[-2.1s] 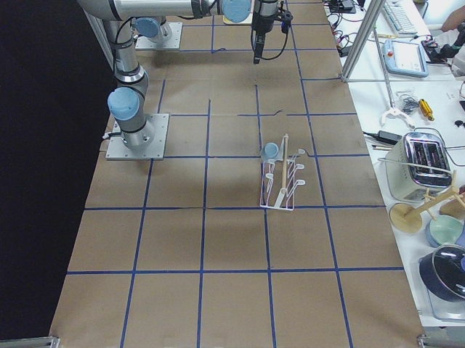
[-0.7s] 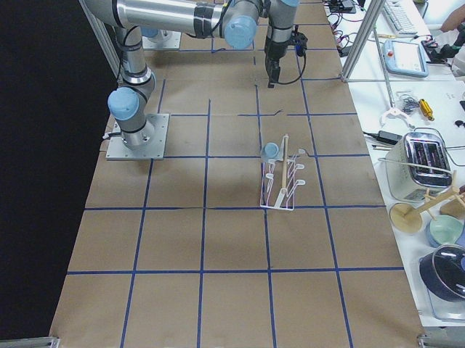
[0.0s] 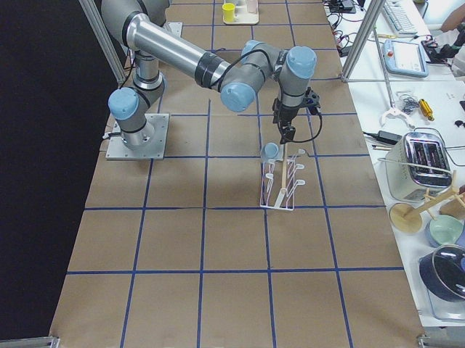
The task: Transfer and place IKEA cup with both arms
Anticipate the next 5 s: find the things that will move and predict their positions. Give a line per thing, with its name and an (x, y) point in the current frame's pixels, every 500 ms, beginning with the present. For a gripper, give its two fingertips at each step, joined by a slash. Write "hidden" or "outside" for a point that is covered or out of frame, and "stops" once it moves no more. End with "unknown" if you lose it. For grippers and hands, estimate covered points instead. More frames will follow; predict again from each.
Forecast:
light blue cup: (270, 152) (270, 152) (270, 152) (270, 152) (269, 152) (268, 152) (268, 151) (269, 140) (268, 123) (263, 97) hidden
robot's right gripper: (276, 120)/(282, 139) (271, 133)/(277, 152) (268, 139)/(274, 157) (267, 140)/(273, 159) (267, 142)/(272, 160) (266, 142)/(272, 160) (267, 144)/(271, 158) (270, 138)/(274, 152) (269, 119)/(274, 134) (261, 82)/(265, 98) (253, 38)/(254, 56)

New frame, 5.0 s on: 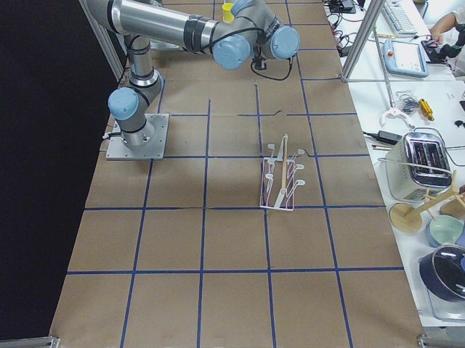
robot's right gripper: (254, 39)/(254, 58) (252, 15)/(250, 32) outside/(245, 12) outside/(243, 9) outside/(243, 9) outside/(243, 9) outside/(243, 9) outside/(243, 9) outside/(243, 9) outside/(243, 11) (250, 13)/(249, 35)

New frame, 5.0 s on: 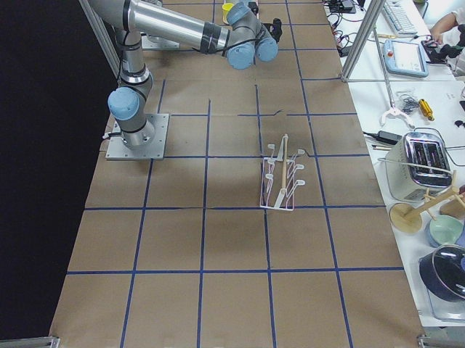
robot's left gripper: outside outside (248, 0)/(248, 0) outside (251, 1)/(251, 1) (250, 6)/(250, 6) (249, 8)/(249, 8) (249, 8)/(249, 11) (250, 2)/(250, 10) outside/(250, 0) outside
robot's right gripper: (250, 11)/(249, 33) (258, 31)/(257, 53) (261, 43)/(263, 62) (263, 52)/(264, 66) (261, 51)/(262, 65) (258, 48)/(260, 62) stops

